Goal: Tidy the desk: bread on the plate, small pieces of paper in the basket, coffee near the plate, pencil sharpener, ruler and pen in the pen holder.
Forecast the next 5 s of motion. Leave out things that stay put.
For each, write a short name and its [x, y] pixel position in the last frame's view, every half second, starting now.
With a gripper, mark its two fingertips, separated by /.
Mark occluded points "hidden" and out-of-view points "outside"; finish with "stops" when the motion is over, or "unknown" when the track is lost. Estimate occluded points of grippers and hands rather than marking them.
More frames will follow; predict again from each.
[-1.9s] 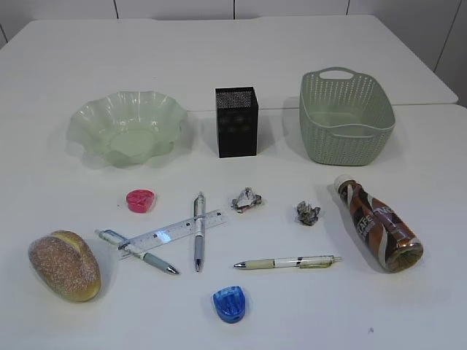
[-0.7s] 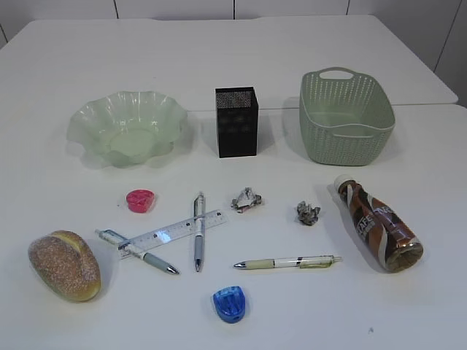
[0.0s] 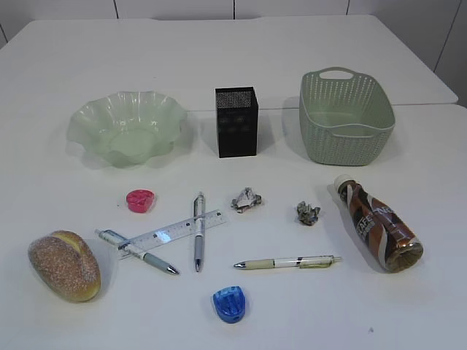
robot's left gripper: outside outside outside outside outside outside outside outside/[12, 264] [39, 285]/[64, 281] [37, 274]/[87, 253] [43, 280]/[90, 258]

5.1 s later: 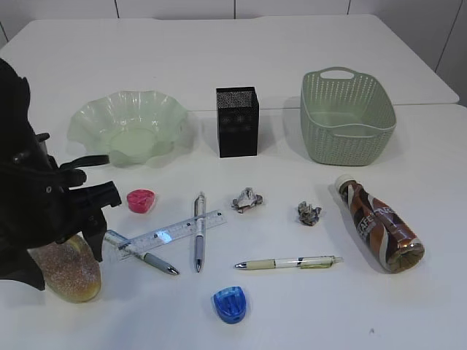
sugared bread roll: [65, 266] [65, 266] [65, 266] [70, 264] [72, 257] [74, 244] [75, 238] [74, 234] [75, 233] [75, 231] [69, 232]
robot's left gripper: [44, 279]/[90, 256] [56, 290]/[98, 264] [48, 283]/[89, 257] [56, 294]/[95, 268] [59, 293]/[98, 267] [59, 298]/[96, 275] [52, 286]/[95, 265] [50, 262]/[98, 244] [55, 255]/[102, 238] [62, 249]/[91, 240] [60, 251]/[79, 245]

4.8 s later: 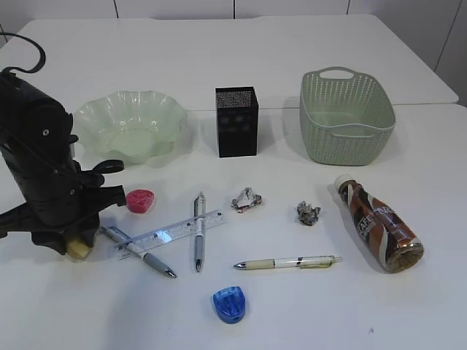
sugared bread roll: [74, 231] [62, 233] [54, 235] [30, 246] [10, 247] [0, 244] [1, 236] [3, 229] [21, 218] [28, 217] [29, 220]
robot's left gripper: [66, 246]/[85, 241] [49, 248]/[68, 244] [28, 239]/[49, 239] [4, 261]/[25, 264] outside outside outside outside outside/[6, 246] [13, 262]/[31, 265] [5, 243]/[23, 244]

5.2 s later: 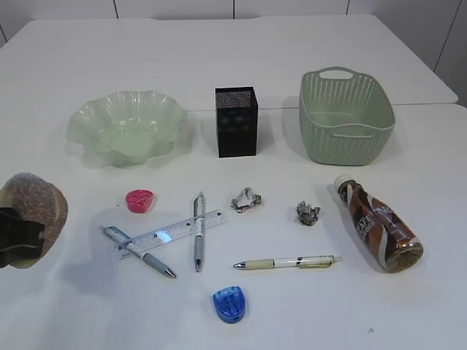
sugared bread roll: [31, 220] [40, 218] [34, 209] [38, 146] [75, 107] [103, 91] [118, 96] [125, 105] [130, 115] [134, 126] [139, 135]
robot's left gripper: [14, 248]/[32, 248] [22, 245]/[40, 244] [20, 237]/[37, 235] [24, 173]/[42, 172] [65, 129]/[82, 129] [96, 110]/[112, 110] [110, 113]/[124, 113] [115, 120]/[134, 120] [105, 126]/[134, 126] [73, 101]/[105, 104] [55, 104]/[80, 107]

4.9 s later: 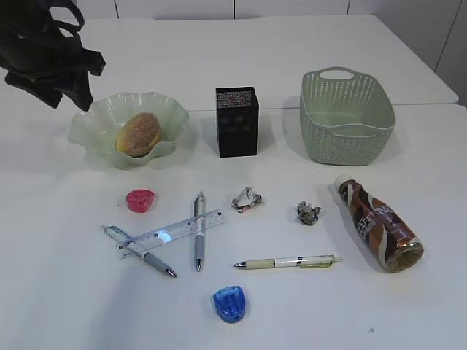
robot's left gripper: [56, 101]/[81, 103] [9, 146]/[36, 151] outside outside stops
robot's right gripper: outside outside outside outside outside outside outside outside outside outside [419, 173]/[448, 172]

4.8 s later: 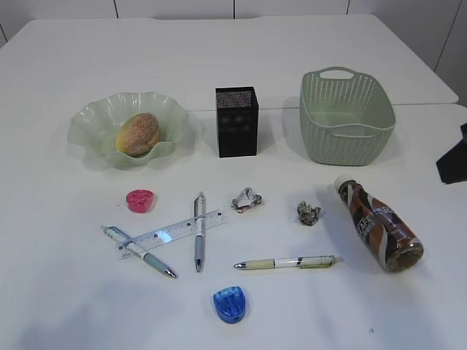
small grey crumpled paper ball: [308, 214] [308, 214] [308, 214] [308, 214] [308, 214] [308, 214] [308, 214] [308, 214] [308, 214] [307, 204] [304, 178]
robot's right gripper: [446, 174]/outside [380, 168]/[411, 164] [323, 176]/[350, 165] [307, 190]/[332, 179] [305, 198]/[327, 185] [305, 205]/[328, 194] [301, 216]/[323, 206] [298, 216]/[320, 206] [297, 223]/[319, 213] [301, 222]/[313, 216] [306, 218]/[307, 217]

